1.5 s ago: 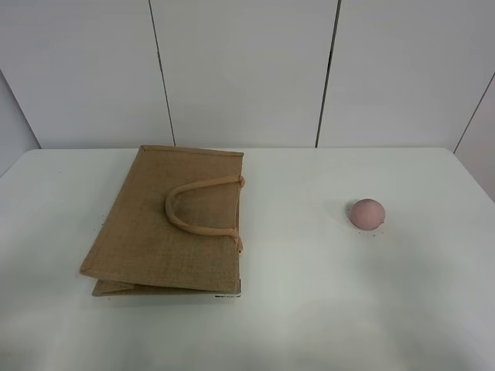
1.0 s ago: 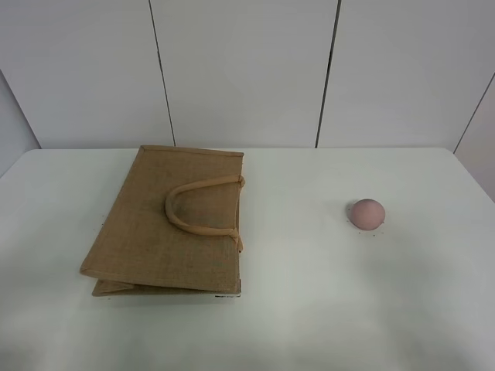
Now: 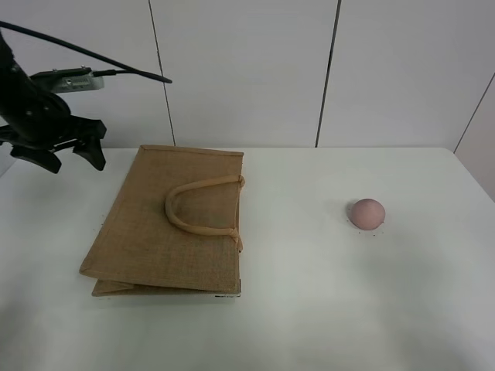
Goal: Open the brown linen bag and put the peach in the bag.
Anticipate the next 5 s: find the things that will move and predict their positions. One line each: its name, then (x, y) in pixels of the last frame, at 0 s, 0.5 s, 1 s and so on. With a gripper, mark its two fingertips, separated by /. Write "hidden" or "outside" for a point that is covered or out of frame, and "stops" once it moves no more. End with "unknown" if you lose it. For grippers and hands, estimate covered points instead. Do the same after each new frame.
brown linen bag: (175, 222) (175, 222) (175, 222) (175, 224) (175, 224) (174, 222) (177, 212) (180, 203) stops
left gripper: (56, 173)/(101, 170) (98, 187)/(139, 186) (140, 201)/(177, 203) (160, 214)/(192, 216) (165, 205)/(181, 207) (164, 155)/(173, 156) (144, 78)/(154, 80) (131, 55)/(143, 58) (128, 50)/(140, 53) stops
right gripper: outside outside outside outside outside outside outside (469, 240)/(493, 241) (396, 194)/(454, 190) (353, 200)/(400, 196) (346, 218)/(384, 215)

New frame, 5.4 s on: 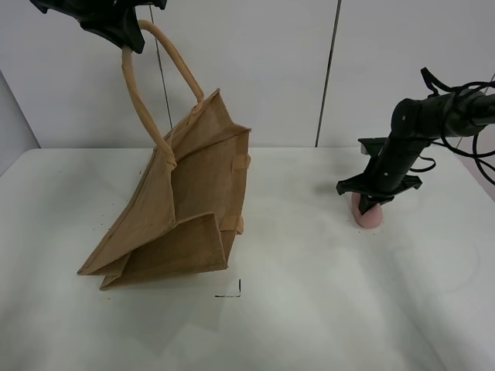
pink peach: (367, 210) (321, 132) (234, 120) hidden hidden (176, 204) stops
left gripper: (128, 50)/(140, 53) (122, 40)/(134, 44) stops
right gripper: (353, 206)/(363, 214) (307, 126)/(315, 138) (209, 127)/(220, 136) (173, 183)/(184, 190) (194, 189)/(220, 185) (232, 182)/(275, 166) (337, 160)/(381, 154) (364, 165)/(411, 162) outside outside outside

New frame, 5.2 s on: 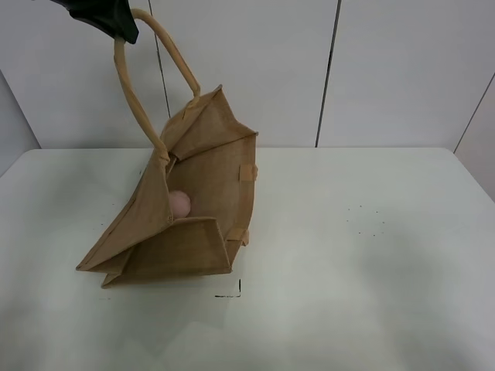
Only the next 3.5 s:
brown linen bag: (183, 201) (190, 223) stops
left gripper: (121, 40)/(134, 44) (164, 136)/(175, 138) (148, 164)/(171, 165) (108, 163)/(140, 165) (61, 170)/(98, 169) (4, 196)/(52, 196) outside outside

